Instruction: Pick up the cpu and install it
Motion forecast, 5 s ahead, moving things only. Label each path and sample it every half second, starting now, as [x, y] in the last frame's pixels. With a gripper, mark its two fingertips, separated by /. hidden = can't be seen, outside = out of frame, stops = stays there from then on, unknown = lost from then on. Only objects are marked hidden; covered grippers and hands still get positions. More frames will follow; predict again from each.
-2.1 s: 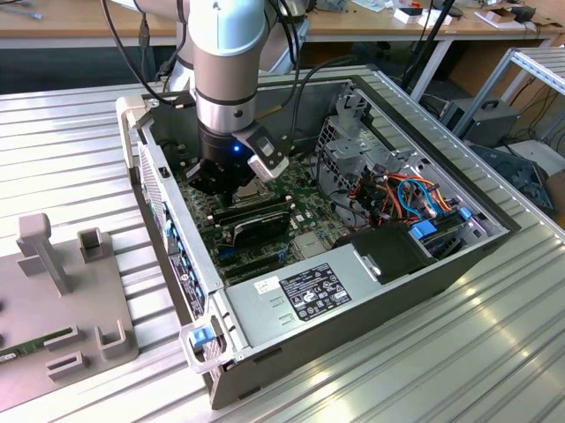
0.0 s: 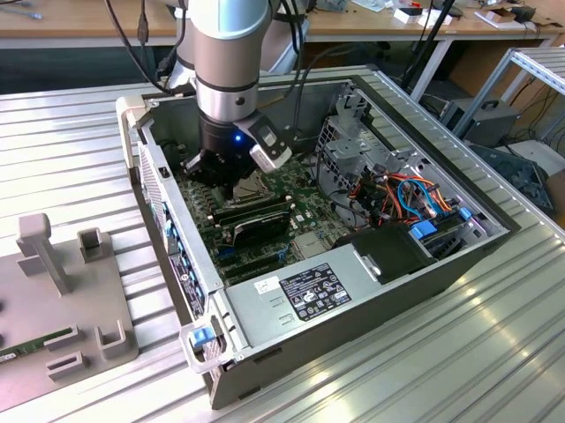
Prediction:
gripper: [227, 195]/[227, 195] [229, 184]/[228, 185] [231, 180]/[231, 180] [235, 180]/[235, 180] [238, 179]/[238, 179] [241, 178]/[241, 178] [244, 179]/[244, 179] [245, 180]/[245, 180] [247, 183]/[246, 183] [244, 188]/[244, 188] [240, 192]/[240, 192]

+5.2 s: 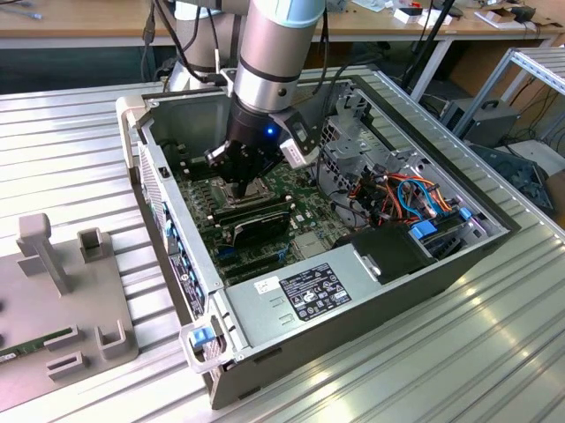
gripper: [239, 193]/[239, 193] [237, 197]/[237, 197] [237, 196]/[236, 196] [236, 196]/[236, 196] [236, 197]/[235, 197] [234, 198]/[233, 198] [233, 200]/[232, 200] [233, 200]/[232, 200] stops

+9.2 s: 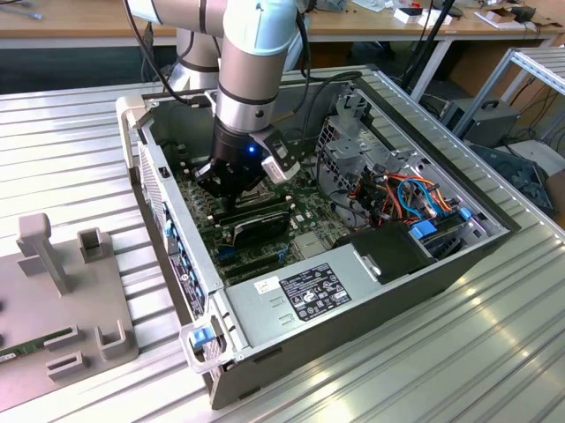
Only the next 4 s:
gripper: [229, 207]/[228, 207] [228, 205]/[228, 205] [228, 201]/[228, 201] [229, 198]/[228, 198] [235, 196]/[234, 197] [248, 193]/[248, 194] [249, 191]/[249, 191] [245, 183]/[244, 183] [248, 180]/[247, 180]

